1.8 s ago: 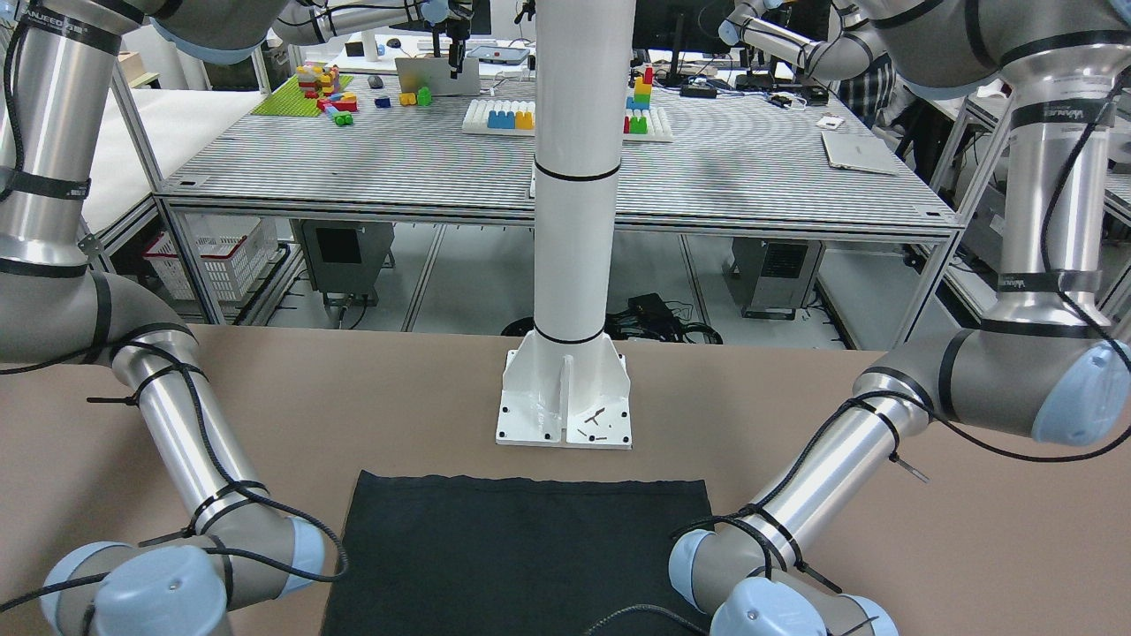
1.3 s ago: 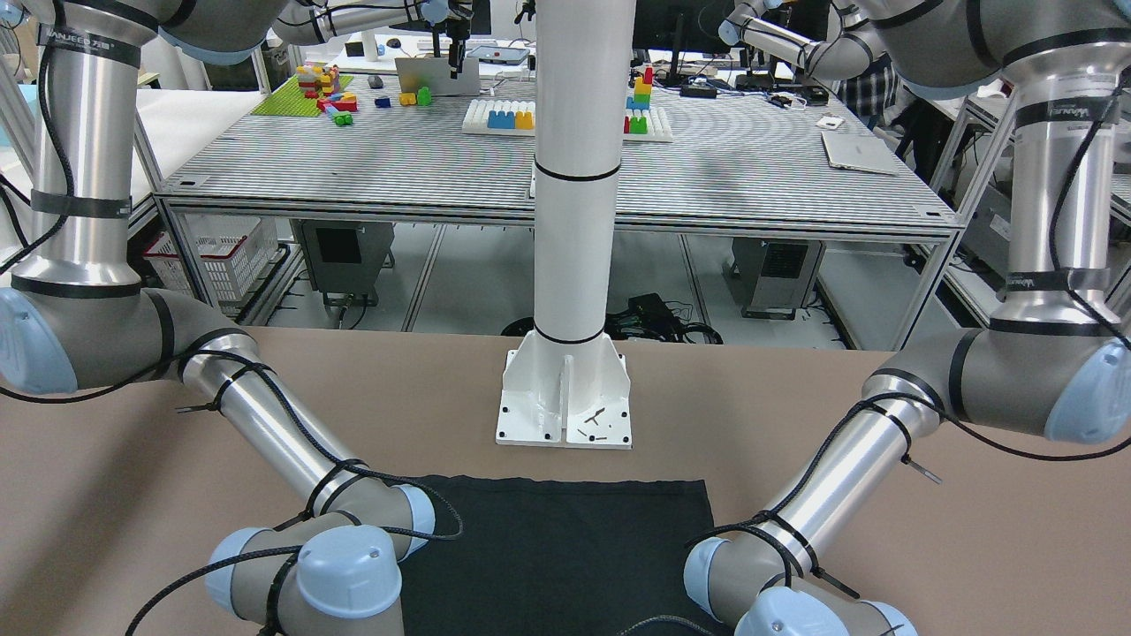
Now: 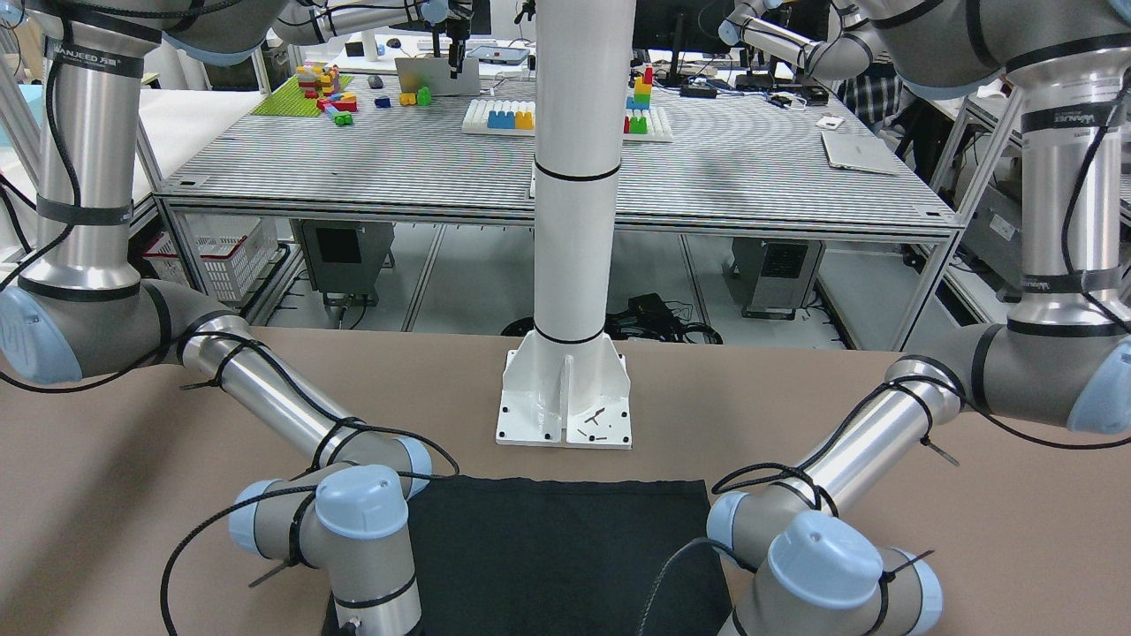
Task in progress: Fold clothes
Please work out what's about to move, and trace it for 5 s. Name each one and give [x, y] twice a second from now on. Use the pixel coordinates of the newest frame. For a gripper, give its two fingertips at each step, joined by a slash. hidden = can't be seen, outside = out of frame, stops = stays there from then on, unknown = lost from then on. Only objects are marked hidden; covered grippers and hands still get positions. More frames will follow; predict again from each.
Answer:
left gripper: outside outside [392, 495]/[435, 496] [362, 481]/[402, 484] [350, 475]/[389, 479] [350, 475]/[389, 479] [350, 475]/[389, 479] [348, 475]/[387, 480] [346, 476]/[384, 481] [343, 477]/[380, 482] [329, 481]/[366, 484]
right gripper: outside outside [673, 502]/[714, 507] [678, 483]/[718, 486] [683, 479]/[720, 479] [685, 481]/[716, 481] [686, 482]/[708, 482] stops

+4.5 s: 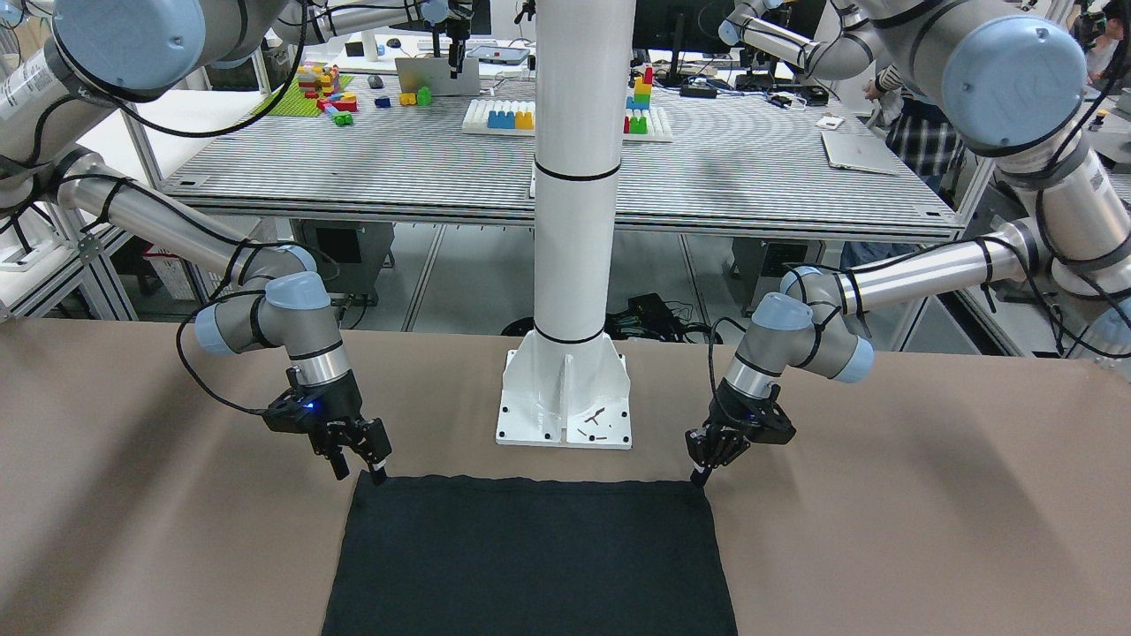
black T-shirt: [532, 560] [532, 560] [532, 558] [532, 556] [533, 551] [536, 528] [541, 509] [548, 499] [546, 523] [540, 555] [540, 568]
left gripper: [343, 477]/[380, 482] [329, 480]/[366, 484] [345, 472]/[371, 474] [362, 464]/[376, 465] [376, 447]/[381, 447] [383, 390]/[388, 389] [388, 352]/[392, 350] [385, 358]/[390, 355] [346, 418]/[352, 415] [309, 496]/[314, 493] [303, 550]/[309, 547]
right gripper: [695, 484]/[700, 484] [695, 484]/[700, 484] [695, 476]/[700, 476] [696, 468]/[701, 469] [697, 453]/[702, 455] [702, 407]/[707, 410] [707, 377]/[712, 381] [715, 387]/[720, 390] [734, 456]/[740, 459] [749, 518]/[756, 521] outside

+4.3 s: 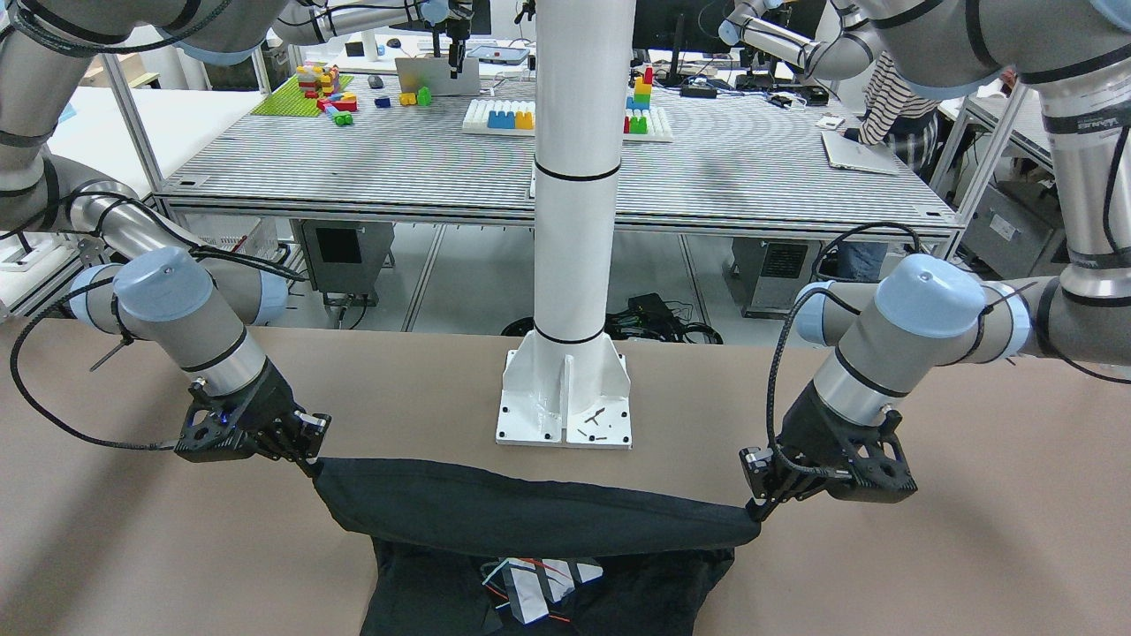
black T-shirt: [541, 549] [540, 563] [539, 576] [539, 581] [539, 581] [539, 581] [539, 581] [536, 581] [533, 580] [532, 581] [541, 588]
left gripper: [311, 473]/[316, 470] [305, 528]/[311, 524] [299, 582]/[306, 578] [285, 599]/[313, 596] [267, 593]/[326, 591] [258, 595]/[327, 593] stops
right gripper: [749, 518]/[756, 521] outside outside outside [749, 634]/[811, 634] [736, 604]/[794, 614] [720, 563]/[771, 585] [736, 582]/[771, 598] [752, 602]/[772, 611] [765, 618]/[772, 622] outside

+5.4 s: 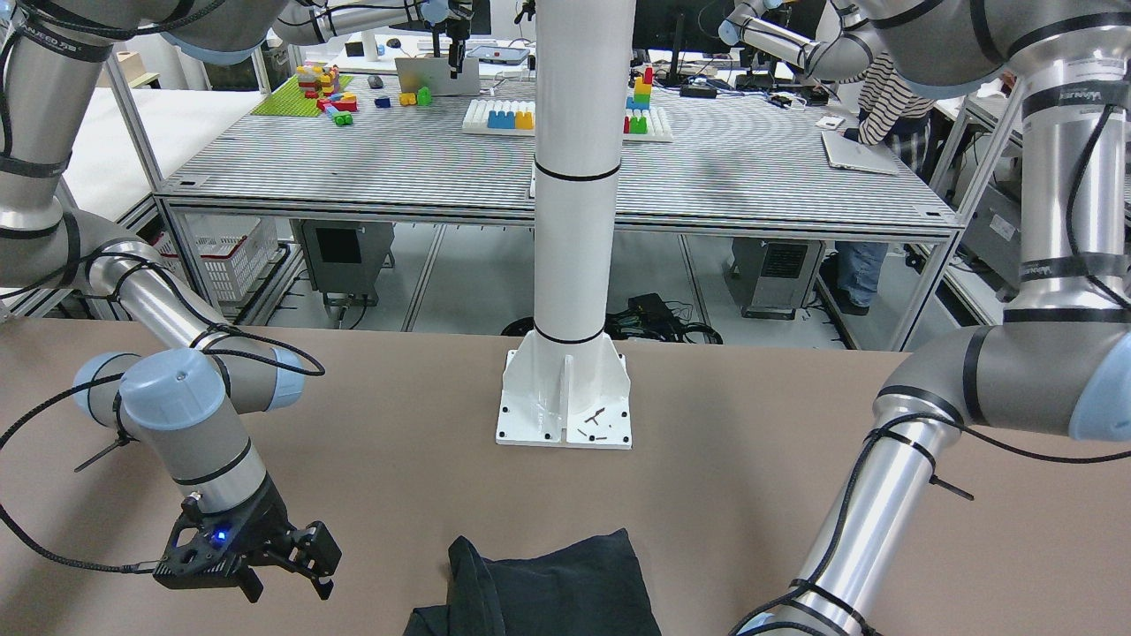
left gripper: [254, 599]/[325, 597] [267, 617]/[339, 616] [287, 634]/[358, 633] [366, 634]/[431, 634] [445, 634]/[504, 634] [475, 634]/[518, 634] [485, 634]/[508, 634] [479, 634]/[489, 634] [441, 626]/[450, 626] [426, 614]/[447, 614] [444, 597]/[495, 597]

